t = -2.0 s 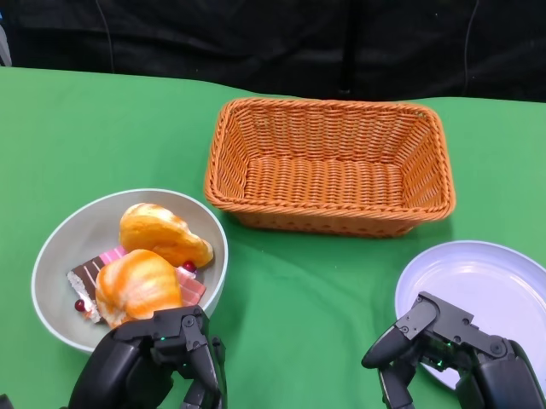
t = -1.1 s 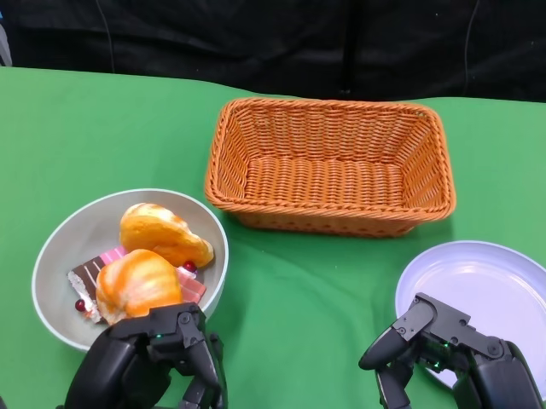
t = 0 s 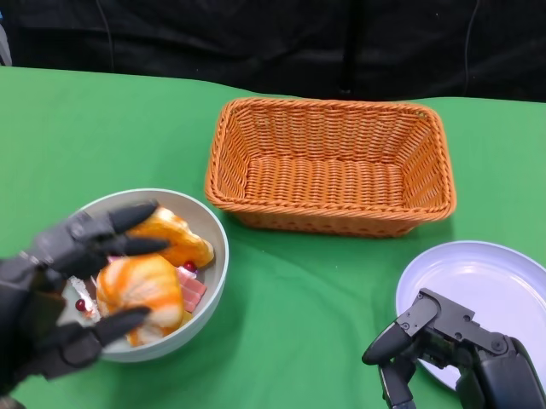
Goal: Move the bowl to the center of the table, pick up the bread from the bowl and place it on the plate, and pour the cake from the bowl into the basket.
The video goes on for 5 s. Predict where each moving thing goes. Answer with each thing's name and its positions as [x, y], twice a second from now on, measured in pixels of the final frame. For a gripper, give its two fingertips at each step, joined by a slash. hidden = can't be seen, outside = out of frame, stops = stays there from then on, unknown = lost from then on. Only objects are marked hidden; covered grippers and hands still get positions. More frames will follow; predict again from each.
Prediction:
pale gray-green bowl: [131, 275] [131, 275] [131, 275] [131, 275] [161, 278] [211, 284] [250, 289] [273, 295] [297, 300] [311, 303] [311, 303]
large ring-shaped bread: [140, 297] [140, 297] [140, 297] [140, 297] [169, 302] [219, 310] [259, 317] [284, 322] [310, 326] [325, 324] [323, 313]
golden croissant bread: [164, 237] [164, 237] [164, 237] [164, 237] [190, 240] [233, 244] [266, 249] [285, 253] [304, 257] [316, 259] [316, 259]
chocolate cake slice: [96, 290] [96, 290] [96, 290] [96, 290] [119, 292] [158, 296] [192, 302] [218, 312] [245, 322] [260, 328] [260, 328]
bright pink cake slice: [120, 268] [120, 268] [120, 268] [120, 268] [144, 270] [185, 274] [219, 280] [243, 289] [268, 299] [282, 304] [282, 304]
left gripper: [149, 311]/[158, 204] [85, 244]/[64, 132] [73, 239]/[33, 154] [70, 234]/[42, 192] [86, 226]/[73, 211] [114, 218]/[120, 217] [142, 216]/[157, 224] [170, 225]/[181, 233] [197, 234]/[205, 241] [213, 238]/[217, 241] [212, 234]/[212, 228]
right gripper: [384, 359]/[363, 360] [386, 357]/[365, 359] [386, 359]/[365, 360] [387, 360]/[366, 361] [388, 358]/[367, 359] [388, 354]/[368, 354] [379, 352]/[358, 341] [357, 355]/[331, 313] [334, 358]/[304, 286] [321, 353]/[291, 270] [323, 338]/[296, 273]

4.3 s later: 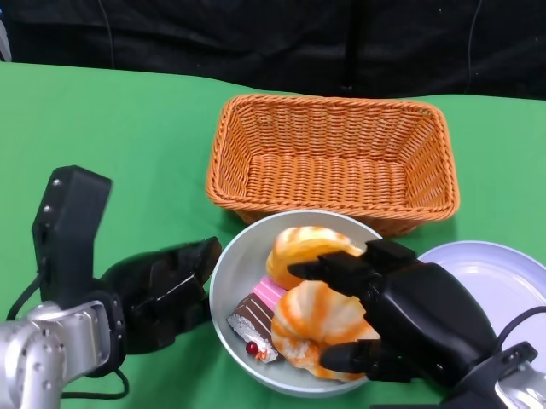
large ring-shaped bread: [326, 329] [324, 318] [321, 307] [319, 296] [364, 237] [485, 206] [515, 262] [519, 261] [490, 277] [472, 308] [475, 324]
left gripper: [214, 239]/[219, 246] [212, 235]/[214, 233] [211, 231]/[210, 220] [209, 228]/[205, 207] [203, 225]/[199, 206] [201, 222]/[196, 197] [203, 221]/[190, 176] [205, 226]/[192, 179] [205, 226]/[192, 179] [209, 229]/[198, 181] [217, 235]/[207, 186]
right gripper: [321, 360]/[288, 269] [322, 344]/[294, 272] [324, 328]/[300, 275] [326, 313]/[305, 278] [392, 258]/[377, 209] [516, 229]/[512, 177] [544, 281]/[540, 228] [527, 306]/[527, 230] [510, 322]/[525, 214] [466, 326]/[477, 208] [398, 324]/[392, 203]

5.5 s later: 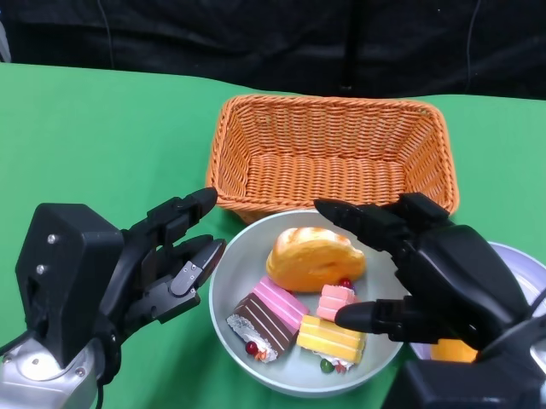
golden croissant bread: [316, 259] [316, 259] [316, 260] [315, 263] [317, 269] [328, 258] [343, 248] [396, 252] [474, 260] [517, 284] hidden
left gripper: [224, 240]/[216, 190] [225, 241]/[216, 189] [226, 243]/[216, 191] [226, 244]/[216, 191] [227, 242]/[216, 188] [226, 242]/[216, 188] [226, 242]/[215, 180] [228, 262]/[228, 181] [225, 313]/[260, 212] [205, 351]/[265, 260] [207, 357]/[270, 268]
right gripper: [335, 318]/[314, 203] [324, 308]/[302, 211] [315, 310]/[293, 217] [309, 315]/[286, 228] [310, 316]/[287, 252] [319, 285]/[300, 271] [353, 270]/[329, 257] [418, 262]/[390, 254] [492, 255]/[465, 256] [525, 269]/[497, 275] [513, 284]/[489, 289]

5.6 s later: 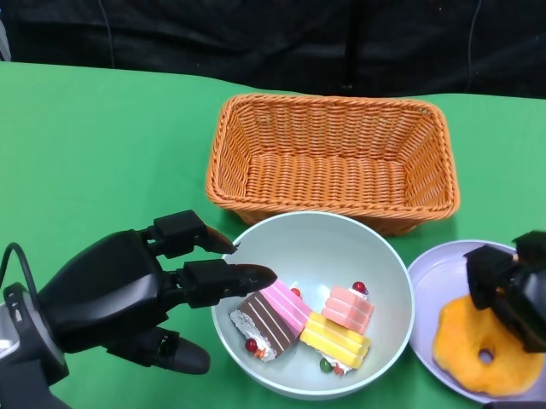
pale gray-green bowl: [312, 305] [299, 303] [316, 312] [310, 314] [310, 314] [310, 314] [310, 314] [310, 314] [308, 314] [320, 316] [320, 312]
large ring-shaped bread: [487, 343] [467, 325] [478, 312] [512, 298] [513, 324] [514, 341] stops
golden croissant bread: hidden [472, 268] [480, 264] [497, 262] [479, 271] [468, 277] stops
chocolate cake slice: [262, 326] [253, 327] [263, 322] [259, 324] [259, 324] [259, 324] [259, 324] [259, 324] [259, 324] [269, 323] [271, 317]
bright pink cake slice: [286, 305] [278, 307] [292, 306] [287, 307] [287, 307] [287, 307] [287, 307] [287, 307] [285, 307] [296, 307] [301, 302]
yellow cake slice: [334, 343] [327, 341] [331, 354] [328, 354] [328, 354] [328, 354] [328, 354] [328, 354] [328, 354] [334, 359] [337, 358]
salmon pink cake slice: [348, 308] [340, 305] [352, 324] [346, 324] [346, 324] [346, 324] [346, 324] [346, 324] [344, 322] [354, 330] [360, 329]
left gripper: [209, 365]/[276, 278] [211, 368]/[278, 280] [206, 368]/[274, 280] [200, 366]/[270, 277] [192, 369]/[267, 279] [184, 373]/[263, 298] [182, 385]/[260, 340] [186, 394]/[260, 365] [198, 395]/[258, 377] [214, 372]/[259, 373] [215, 362]/[252, 368]
right gripper: [499, 302]/[479, 306] [442, 403]/[401, 308] [429, 406]/[382, 293] [445, 393]/[414, 265] [445, 394]/[416, 265] [441, 396]/[415, 264] [433, 398]/[411, 262] [432, 400]/[413, 261] [434, 396]/[419, 256] [435, 388]/[425, 249] [446, 372]/[447, 247]

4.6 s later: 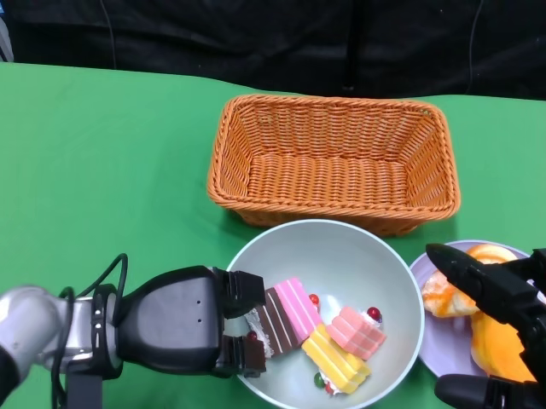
pale gray-green bowl: [323, 317] [320, 311] [316, 290] [311, 258] [328, 230] [350, 203] [368, 181] [380, 163] [372, 147] [344, 129] [317, 113]
chocolate cake slice: [271, 323] [271, 316] [269, 302] [266, 284] [279, 262] [297, 239] [314, 226] hidden hidden hidden hidden
bright pink cake slice: [299, 308] [301, 300] [300, 285] [297, 263] [309, 243] [324, 223] [340, 209] hidden hidden hidden hidden
yellow cake slice: [335, 360] [337, 357] [341, 338] [346, 308] [361, 274] [377, 237] [392, 213] hidden hidden hidden hidden
salmon pink cake slice: [357, 332] [361, 328] [364, 304] [366, 267] [378, 232] [392, 198] [404, 167] [404, 143] hidden hidden hidden
left gripper: [218, 366]/[259, 371] [214, 360]/[250, 367] [215, 352]/[241, 353] [217, 341]/[234, 334] [239, 312]/[256, 295] [266, 278]/[285, 252] [298, 245]/[316, 208] [330, 211]/[337, 162] [328, 179]/[327, 131] [290, 152]/[299, 113] [254, 129]/[273, 99]
right gripper: [435, 387]/[427, 248] [449, 369]/[452, 247] [464, 358]/[473, 257] [480, 352]/[491, 274] [468, 354]/[474, 287] [450, 358]/[447, 299] [436, 361]/[429, 307] [436, 362]/[430, 307] [436, 364]/[430, 310] stops

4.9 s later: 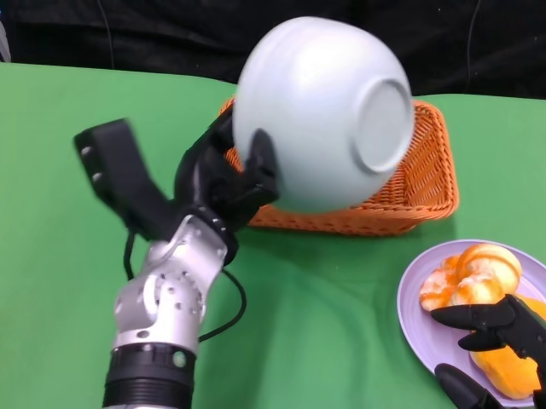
pale gray-green bowl: [322, 114] [296, 107] [287, 95] [284, 92] [315, 81] [337, 99] [319, 159] [299, 208] [290, 241] [282, 273] [279, 286]
left gripper: [260, 130]/[277, 98] [228, 125]/[256, 103] [212, 128]/[241, 99] [207, 131]/[237, 99] [239, 114]/[258, 84] [264, 141]/[271, 98] [252, 218]/[264, 173] [233, 276]/[254, 242] [220, 315]/[248, 291] [207, 354]/[242, 339] [194, 388]/[260, 347]
right gripper: [436, 368]/[431, 314] [435, 368]/[430, 314] [436, 369]/[431, 315] [436, 369]/[431, 315] [435, 370]/[430, 316] [435, 370]/[429, 316] [438, 366]/[434, 312] [444, 360]/[440, 306] [450, 355]/[445, 300] [456, 350]/[451, 294] [433, 359]/[426, 298]

